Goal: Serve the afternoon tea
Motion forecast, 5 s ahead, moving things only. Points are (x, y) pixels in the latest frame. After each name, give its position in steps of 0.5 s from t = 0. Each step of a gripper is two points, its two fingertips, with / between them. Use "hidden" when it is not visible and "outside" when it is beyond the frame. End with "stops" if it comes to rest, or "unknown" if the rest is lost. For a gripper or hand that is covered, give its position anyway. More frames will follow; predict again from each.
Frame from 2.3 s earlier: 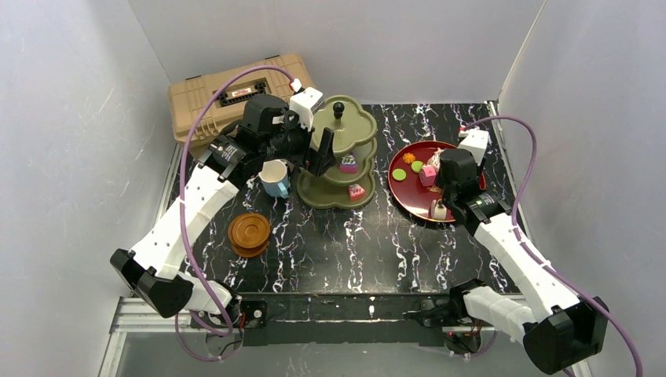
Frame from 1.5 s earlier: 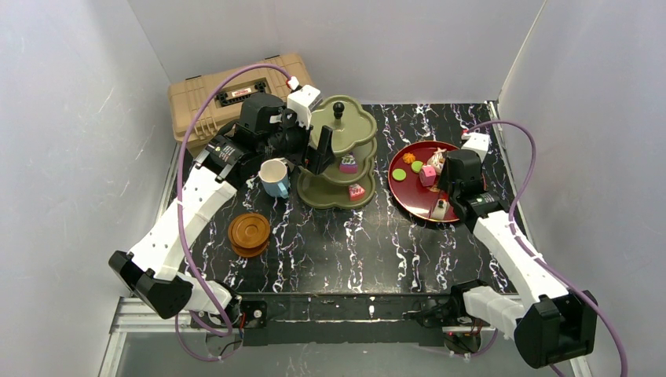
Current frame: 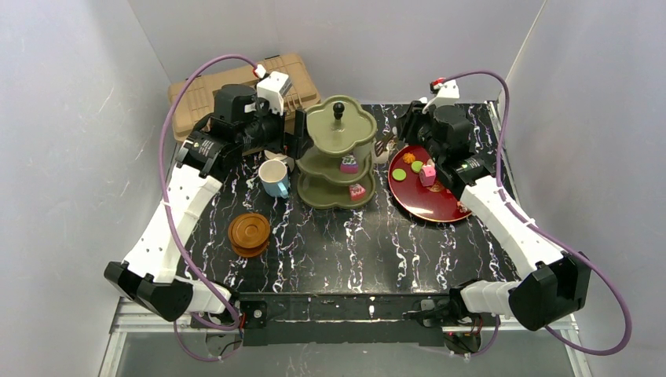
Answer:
metal serving tongs: (392, 142) (389, 149) (386, 156) (382, 160) (379, 163) (382, 157) (410, 156) (431, 161) (436, 166) (433, 168) (430, 169)
cream cake slice: (382, 155) (378, 163) (374, 171) (370, 175) (367, 179) stops
robot's right gripper: (398, 119)/(409, 120) (405, 129)/(416, 130) (397, 140)/(408, 141) (388, 141)/(397, 143) (384, 145)/(395, 147) (387, 142)/(398, 144) (410, 137)/(420, 140) (443, 148)/(455, 151) (448, 149)/(464, 153) (438, 151)/(453, 154) (437, 146)/(450, 148)

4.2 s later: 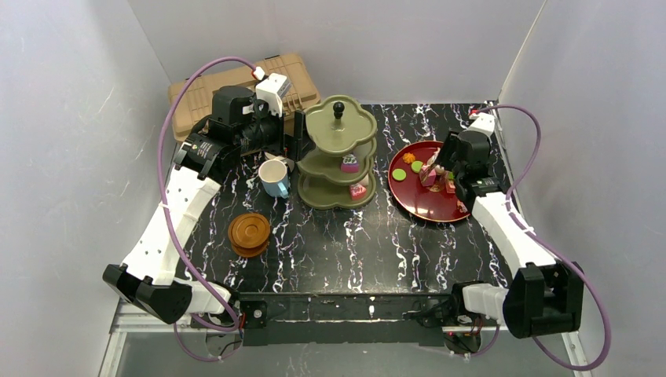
metal serving tongs: (436, 167) (431, 170) (430, 169) (428, 168) (429, 166) (420, 155) (408, 145) (394, 137) (383, 136) (375, 140) (377, 144)
pink cube cake: (428, 175) (427, 178) (425, 176) (425, 176) (426, 176) (419, 163) (404, 151) (387, 144) (375, 143) (367, 148) (356, 152)
robot's right gripper: (443, 150)/(459, 154) (438, 149)/(450, 153) (436, 145)/(452, 148) (433, 144)/(448, 148) (435, 142)/(450, 145) (431, 141)/(442, 143) (420, 107)/(432, 109) (409, 114)/(417, 117) (396, 121)/(403, 125) (392, 122)/(404, 127) (399, 122)/(406, 125)

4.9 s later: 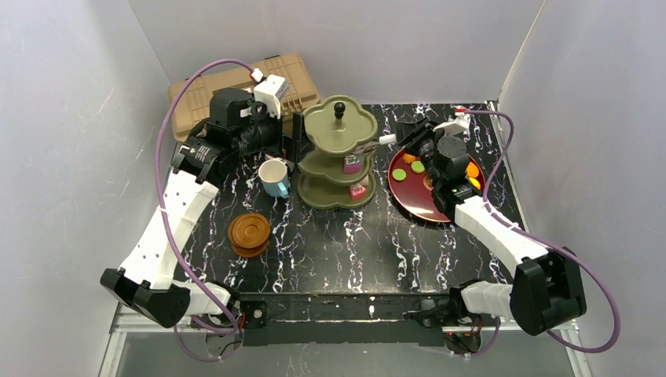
metal serving tongs: (376, 144) (386, 144) (386, 129) (387, 114) (386, 105) (383, 105) (381, 106) (383, 108) (384, 110) stops
robot's right gripper: (398, 122)/(406, 125) (409, 123)/(416, 126) (428, 119)/(435, 122) (424, 100)/(430, 104) (405, 85)/(409, 89) (397, 88)/(401, 92) (402, 90)/(407, 93) (412, 84)/(416, 88) (406, 94)/(411, 98) stops

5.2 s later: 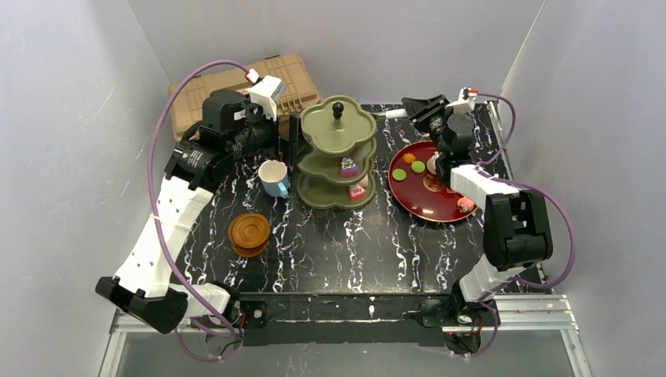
metal serving tongs: (383, 115) (385, 116) (410, 139) (415, 157) (420, 175) (425, 193) (425, 197) (424, 196) (420, 182) (414, 161) (421, 165)
robot's left gripper: (282, 135)/(312, 147) (283, 135)/(312, 147) (283, 135)/(312, 147) (287, 137)/(315, 151) (293, 144)/(317, 163) (293, 144)/(317, 163) (293, 143)/(317, 162) (293, 143)/(317, 162) (293, 143)/(317, 162) (350, 160)/(365, 190) (400, 163)/(413, 194)
robot's right gripper: (406, 98)/(410, 102) (408, 99)/(412, 103) (431, 118)/(438, 121) (444, 157)/(454, 160) (437, 161)/(447, 163) (431, 163)/(440, 164) (428, 167)/(441, 170) (426, 172)/(440, 174) (433, 151)/(442, 152) (424, 135)/(433, 137) (430, 145)/(438, 147)

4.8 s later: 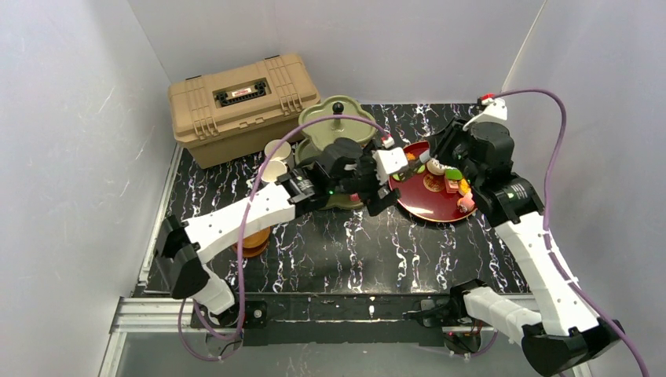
metal serving tongs: (418, 162) (424, 169) (422, 169) (416, 169) (410, 170) (409, 170) (415, 170) (429, 165) (438, 159) (438, 160) (434, 169)
white iced donut: (437, 165) (437, 165) hidden hidden hidden hidden (437, 165) (437, 165) (437, 165) (432, 179) (424, 188)
robot's left gripper: (385, 170)/(398, 201) (410, 158)/(422, 184) (416, 167)/(419, 174) (408, 165)/(412, 172) (403, 169)/(407, 176) (402, 171)/(405, 177) (395, 158)/(411, 190) (358, 139)/(381, 169) (330, 143)/(355, 170) (325, 142)/(350, 167) (322, 140)/(348, 164)
robot's right gripper: (431, 137)/(440, 140) (426, 149)/(434, 152) (425, 148)/(433, 151) (417, 145)/(443, 151) (400, 156)/(417, 158) (398, 155)/(408, 156) (411, 153)/(417, 154) (437, 143)/(445, 144) (444, 128)/(457, 130) (442, 124)/(459, 127) (438, 131)/(451, 133)

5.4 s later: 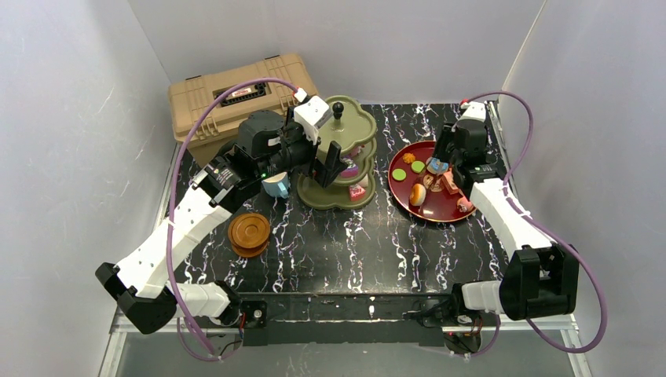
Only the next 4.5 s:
metal serving tongs: (431, 175) (428, 182) (425, 187) (427, 189) (429, 191) (427, 190) (426, 190) stops
robot's left gripper: (321, 140)/(347, 163) (322, 140)/(348, 164) (322, 140)/(348, 164) (323, 140)/(349, 164) (327, 155)/(350, 179) (331, 151)/(353, 175) (377, 180)/(393, 204) (398, 180)/(410, 203) (413, 184)/(422, 205) (419, 192)/(424, 205)
robot's right gripper: (438, 144)/(448, 146) (437, 139)/(448, 140) (427, 154)/(442, 154) (428, 158)/(439, 158) (435, 162)/(444, 162) (435, 159)/(445, 159) (433, 162)/(443, 162) (429, 168)/(440, 168) (427, 175)/(439, 173) (424, 176)/(439, 174)

